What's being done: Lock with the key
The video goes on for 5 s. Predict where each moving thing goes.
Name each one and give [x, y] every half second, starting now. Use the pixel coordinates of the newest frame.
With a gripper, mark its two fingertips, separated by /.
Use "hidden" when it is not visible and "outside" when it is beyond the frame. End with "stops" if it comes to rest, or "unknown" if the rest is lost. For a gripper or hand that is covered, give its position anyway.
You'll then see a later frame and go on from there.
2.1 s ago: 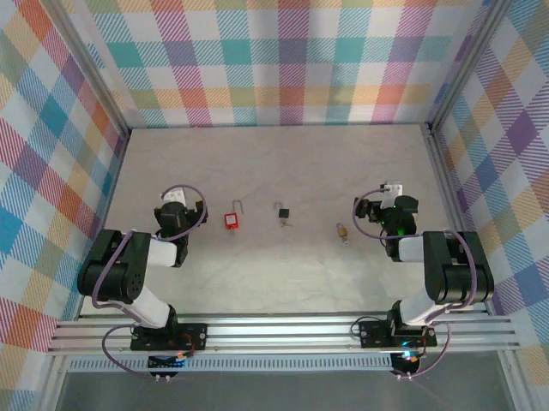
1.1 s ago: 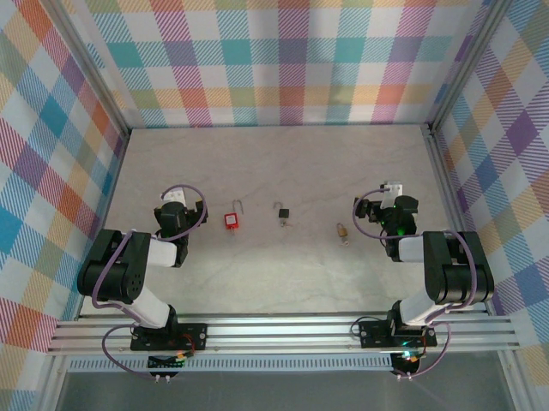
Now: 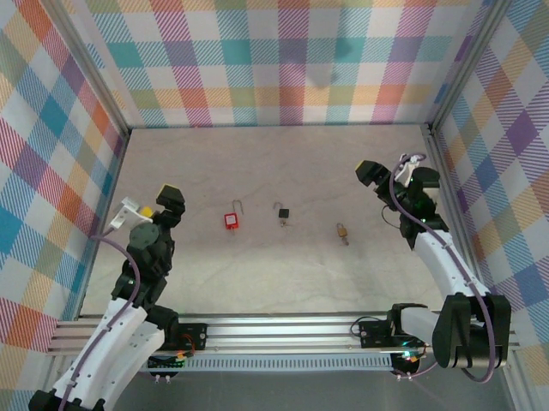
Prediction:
robot's left gripper: [150, 207]/[168, 186] [180, 214]/[205, 197] [203, 214]/[232, 204] [209, 223]/[238, 216] [213, 226]/[242, 219] [218, 225]/[246, 218] [218, 222]/[246, 215] [220, 223]/[243, 217] [220, 222]/[239, 218] stops
robot's right gripper: [358, 165]/[374, 178] [327, 188]/[352, 194] [327, 193]/[353, 197] [327, 193]/[353, 197] [326, 193]/[352, 197] [322, 200]/[349, 202] [320, 200]/[346, 202] [318, 201]/[345, 202] stops

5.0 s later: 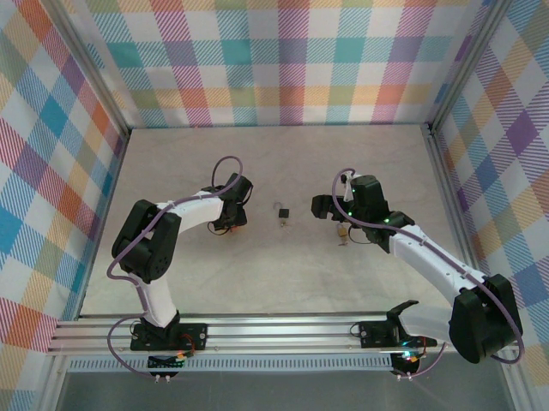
red padlock: [232, 217] [232, 217] hidden [238, 218] [250, 219] [265, 223] stops
robot's left gripper: [223, 223]/[237, 220] [224, 222]/[234, 220] [235, 220]/[246, 219] [228, 222]/[239, 227] [239, 213]/[248, 221] [257, 218]/[263, 228] stops
robot's right gripper: [316, 203]/[342, 203] [314, 204]/[341, 204] [311, 203]/[337, 203] [305, 196]/[327, 200] [287, 205]/[306, 215] [278, 209]/[295, 219] [275, 211]/[289, 222] [272, 211]/[284, 221] [269, 220]/[279, 228] [271, 219]/[284, 228] [275, 218]/[286, 226]

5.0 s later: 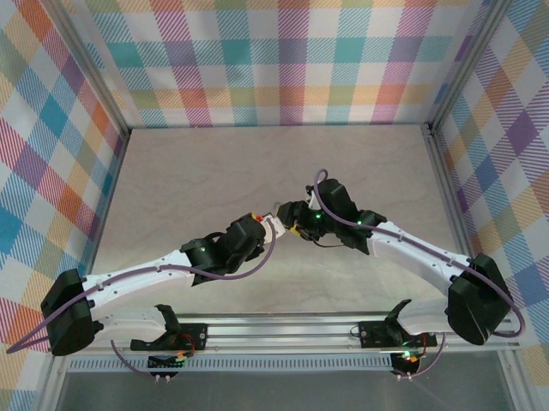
red padlock: [264, 223] [264, 223] [266, 225] [267, 230] [266, 232] [265, 238] [262, 241] [261, 242] [260, 241] [258, 239] [256, 235]
robot's left gripper: [255, 219]/[261, 229] [256, 220]/[262, 230] [260, 223]/[266, 233] [260, 228]/[266, 239] [259, 229]/[266, 239] [259, 233]/[266, 244] [258, 236]/[265, 247] [257, 236]/[264, 247] [255, 237]/[262, 247] [255, 232]/[262, 243] [253, 229]/[261, 240]
robot's right gripper: [275, 218]/[286, 226] [274, 221]/[281, 226] [274, 220]/[278, 223] [276, 217]/[279, 218] [275, 219]/[276, 219] [273, 225]/[274, 224] [270, 228]/[271, 228] [268, 229]/[269, 229] [266, 228]/[267, 228] [266, 222]/[266, 221] [263, 218]/[263, 218]

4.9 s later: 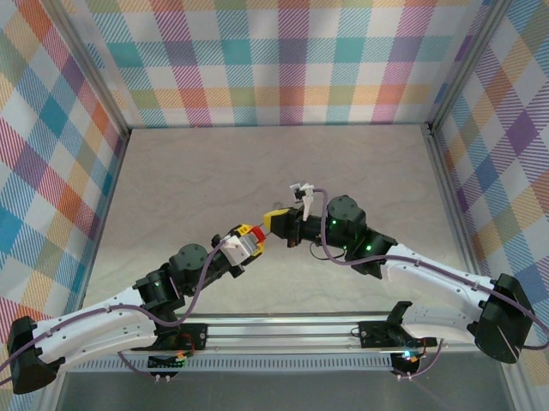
red padlock: [256, 235] [253, 232] [252, 230] [252, 228] [252, 225] [252, 223] [250, 221] [250, 222] [255, 222] [261, 223] [265, 229]
robot's left gripper: [254, 229]/[261, 240] [250, 227]/[259, 238] [249, 225]/[257, 235] [250, 222]/[259, 233] [251, 218]/[260, 229] [250, 216]/[259, 227] [248, 215]/[258, 226] [250, 214]/[259, 225] [252, 213]/[261, 224] [260, 218]/[267, 230] [261, 229]/[267, 242]
robot's right gripper: [264, 219]/[264, 219] [260, 216]/[261, 215] [258, 213]/[258, 212] [260, 211]/[260, 210] [258, 210]/[258, 210] [254, 208]/[254, 208] [252, 207]/[252, 207] [251, 213]/[254, 211] [255, 225]/[267, 215] [259, 232]/[272, 222] [256, 241]/[263, 235]

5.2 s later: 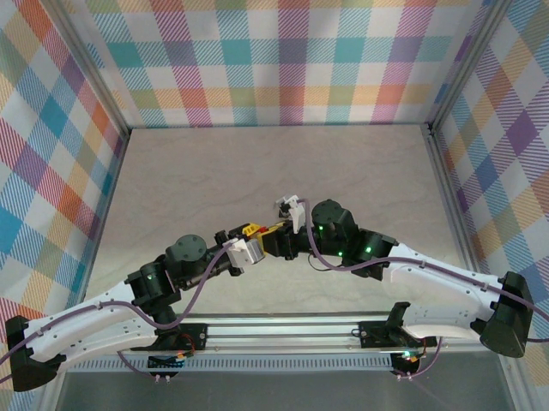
red padlock: [266, 232] [270, 228] [282, 219] [298, 210] [300, 210] [305, 208] [305, 203] [304, 202] stops
small silver key: hidden hidden [268, 223] [284, 214] [287, 215] [291, 213] [291, 208] [290, 208] stops
robot's left gripper: [260, 229]/[266, 242] [262, 228]/[268, 240] [254, 216]/[266, 238] [247, 215]/[264, 230] [258, 216]/[273, 230] [279, 204]/[281, 203] [286, 207]/[283, 205] [287, 211]/[286, 209] stops
robot's right gripper: [258, 240]/[262, 236] [260, 236]/[263, 233] [281, 218]/[284, 217] [299, 208]/[301, 207] [300, 211]/[301, 211] [305, 207]/[306, 208] [305, 202]/[306, 203] [303, 201]/[304, 202] stops

